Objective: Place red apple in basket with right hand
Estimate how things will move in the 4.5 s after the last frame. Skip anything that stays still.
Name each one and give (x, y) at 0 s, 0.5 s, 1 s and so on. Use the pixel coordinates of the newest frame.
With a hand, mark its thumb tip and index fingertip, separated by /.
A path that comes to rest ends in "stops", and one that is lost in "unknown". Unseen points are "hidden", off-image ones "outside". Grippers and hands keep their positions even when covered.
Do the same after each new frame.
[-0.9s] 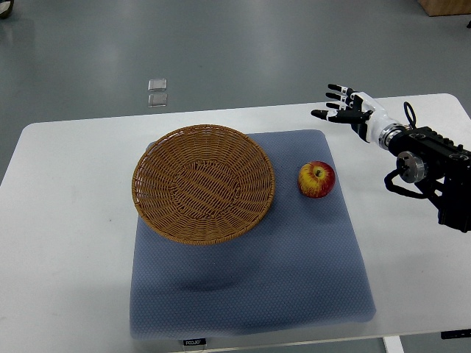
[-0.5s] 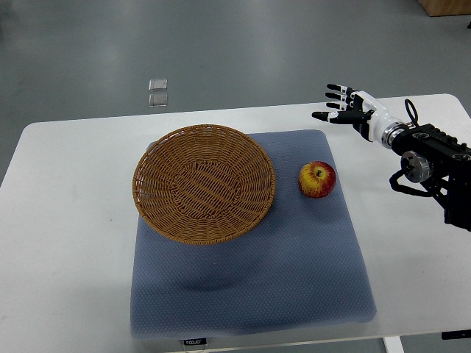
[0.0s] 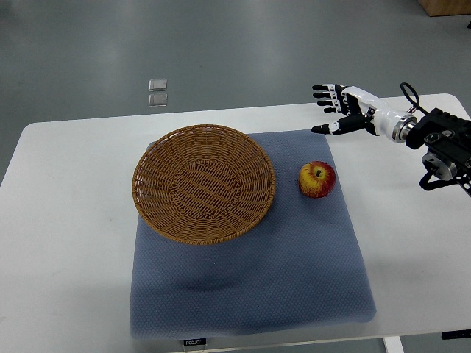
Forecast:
red apple: (317, 179) (317, 179) (317, 179) (317, 178) (301, 163) (221, 125) (164, 195) (191, 193) (200, 192) (199, 196)
white and black robot hand: (312, 129)/(318, 104) (323, 170)/(303, 129) (326, 189)/(296, 150) (328, 199)/(295, 164) (311, 181)/(282, 151) (235, 144)/(199, 113) (184, 210)/(139, 189) (209, 205)/(167, 187) (215, 195)/(162, 167) (204, 152)/(159, 103)

